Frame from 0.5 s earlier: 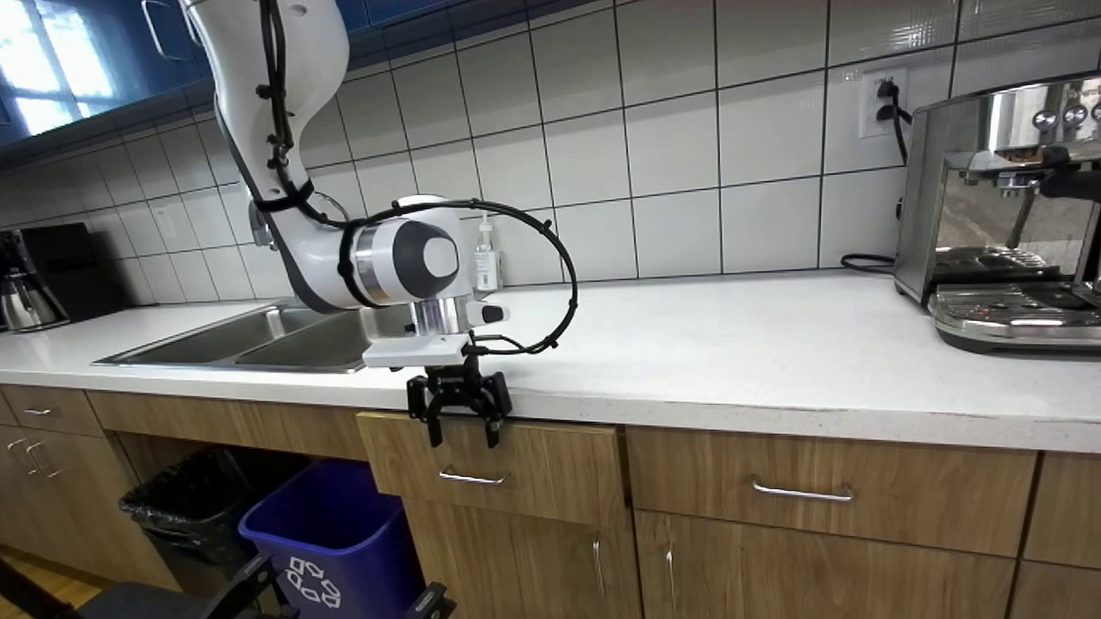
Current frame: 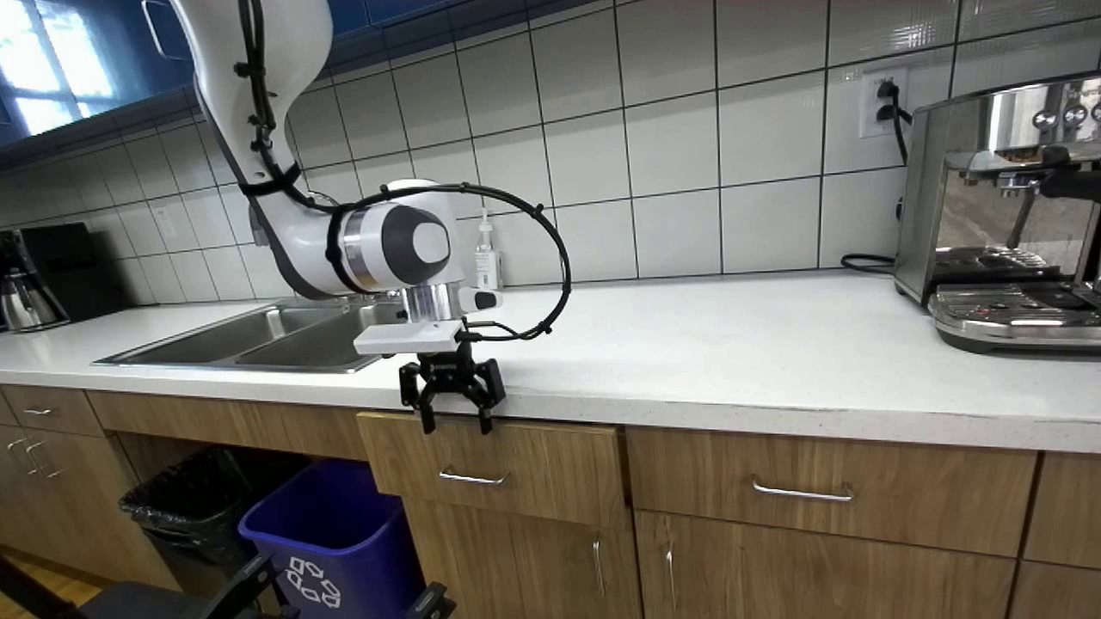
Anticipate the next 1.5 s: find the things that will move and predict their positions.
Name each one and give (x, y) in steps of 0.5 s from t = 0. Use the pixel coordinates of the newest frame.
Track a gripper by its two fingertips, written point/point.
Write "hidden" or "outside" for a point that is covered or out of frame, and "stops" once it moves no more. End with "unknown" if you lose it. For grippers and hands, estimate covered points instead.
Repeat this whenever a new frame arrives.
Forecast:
gripper: (486, 431)/(431, 432) (483, 404)/(428, 407) (483, 385)/(428, 389) (484, 362)/(429, 367)

